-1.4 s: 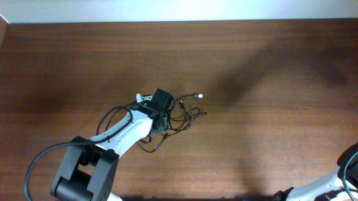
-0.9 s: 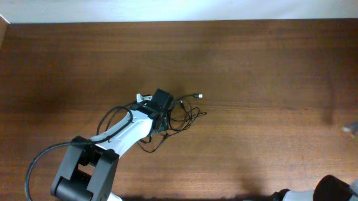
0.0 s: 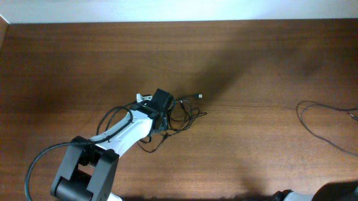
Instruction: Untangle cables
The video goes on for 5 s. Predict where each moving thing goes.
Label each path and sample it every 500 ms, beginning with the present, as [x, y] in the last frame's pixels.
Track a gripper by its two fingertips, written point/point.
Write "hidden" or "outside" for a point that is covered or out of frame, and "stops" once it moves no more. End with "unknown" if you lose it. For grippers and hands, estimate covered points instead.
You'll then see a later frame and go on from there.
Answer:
black USB cable: [180, 116] [181, 114] [182, 112] [183, 98] [180, 102] [183, 114] [180, 122] [189, 121] [198, 105] [190, 91] [162, 87]
black cable with silver plug: [171, 123] [174, 119] [178, 115] [180, 97] [176, 98] [178, 108] [177, 114] [184, 114] [186, 96] [167, 93] [152, 83]
robot's left gripper: [132, 128]/[157, 123] [136, 113]/[162, 113] [170, 117]/[180, 92] [186, 75]/[186, 75] [179, 77]/[179, 77] [193, 84]/[193, 84] [194, 73]/[194, 73] [194, 61]/[194, 61] [192, 63]/[192, 63] [89, 83]/[89, 83] [128, 57]/[128, 57]
robot's right gripper: outside [273, 84]/[295, 97] [244, 114]/[266, 126] [244, 117]/[266, 129] [184, 98]/[196, 103] [184, 76]/[200, 76] [223, 96]/[227, 84] [194, 100]/[194, 88] [168, 100]/[168, 100] [260, 72]/[260, 72] [242, 93]/[250, 103]

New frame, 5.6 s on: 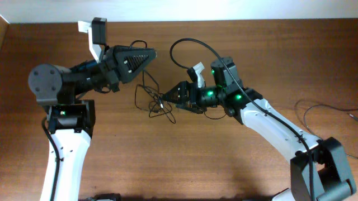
black USB cable: [156, 102] [160, 99] [164, 107] [157, 116] [157, 116] [187, 118] [197, 112] [256, 90] [302, 72] [317, 68] [319, 72]
black cable with silver plug: [150, 92] [154, 87] [159, 95] [147, 117] [147, 118] [152, 120] [159, 134] [167, 132] [167, 132] [176, 130] [194, 126]
robot's left gripper: [155, 54]/[155, 54] [160, 39]/[160, 39] [151, 40]/[151, 40] [114, 96]/[114, 95] [114, 105]/[114, 104] [85, 111]/[85, 110] [100, 127]/[100, 127] [119, 131]/[119, 131] [95, 142]/[95, 142] [118, 117]/[118, 117] [156, 54]/[156, 54]
robot's right gripper: [163, 98]/[175, 105] [170, 76]/[179, 98] [190, 96]/[201, 103] [168, 120]/[189, 128] [168, 122]/[174, 132] [228, 138]/[228, 138] [243, 106]/[243, 106] [319, 46]/[319, 46] [343, 35]/[343, 35] [323, 58]/[343, 64] [332, 26]/outside

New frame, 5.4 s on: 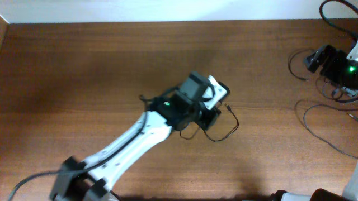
black cable with silver plug: [208, 123] [197, 115] [176, 88] [187, 89] [196, 90] [197, 90] [197, 90] [243, 78] [252, 75] stops
robot's left gripper: [217, 112]/[217, 112] [223, 128]/[236, 142] [207, 95]/[207, 95] [194, 94]/[217, 98] [127, 89]/[161, 91] [106, 106]/[142, 108] stops
robot's right gripper: [304, 60]/[329, 77] [300, 66]/[324, 83] [297, 71]/[321, 88] [283, 92]/[305, 110] [228, 79]/[252, 83] [208, 80]/[231, 77] [203, 77]/[220, 76] [264, 60]/[265, 60] [266, 46]/[293, 42] [302, 34]/[347, 30] [347, 165]/outside

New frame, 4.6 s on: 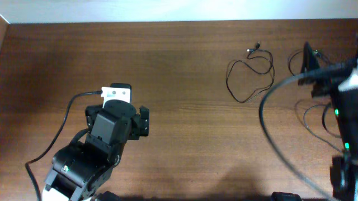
robot's left gripper: [107, 107]/[142, 108] [107, 107]/[142, 108] [107, 107]/[142, 108] [107, 107]/[142, 108] [107, 107]/[142, 109] [107, 107]/[142, 109] [107, 107]/[142, 109] [107, 107]/[142, 109] [107, 107]/[142, 109] [83, 143]/[116, 139] [95, 122]/[125, 120]
robot's right gripper: [307, 44]/[356, 37] [349, 177]/outside outside outside [332, 183]/outside [311, 145]/outside [264, 119]/[298, 117] [273, 120]/[305, 123] stops

